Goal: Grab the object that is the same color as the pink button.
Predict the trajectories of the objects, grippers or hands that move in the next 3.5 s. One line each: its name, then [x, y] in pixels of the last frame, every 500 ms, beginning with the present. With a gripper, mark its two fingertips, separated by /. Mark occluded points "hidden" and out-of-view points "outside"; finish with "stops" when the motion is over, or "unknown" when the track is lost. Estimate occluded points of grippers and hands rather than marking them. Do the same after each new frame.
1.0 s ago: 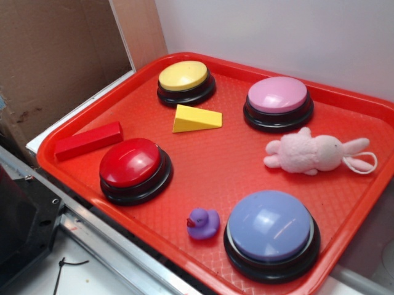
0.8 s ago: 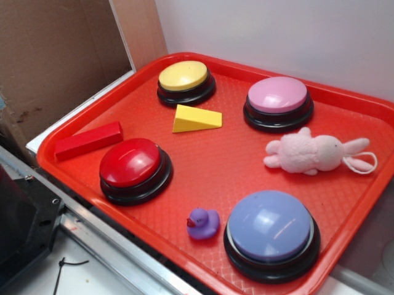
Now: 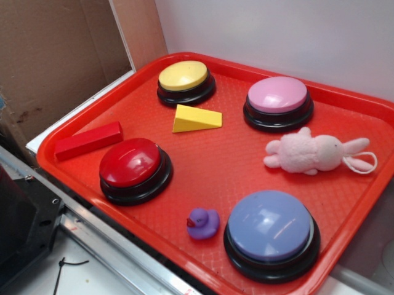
robot's right gripper: outside outside/[236, 16] [228, 3]/[246, 24] [298, 23]/[316, 47] [278, 89]/[288, 120] [290, 109]/[299, 140] [320, 143]/[320, 175] [315, 153]/[316, 178]

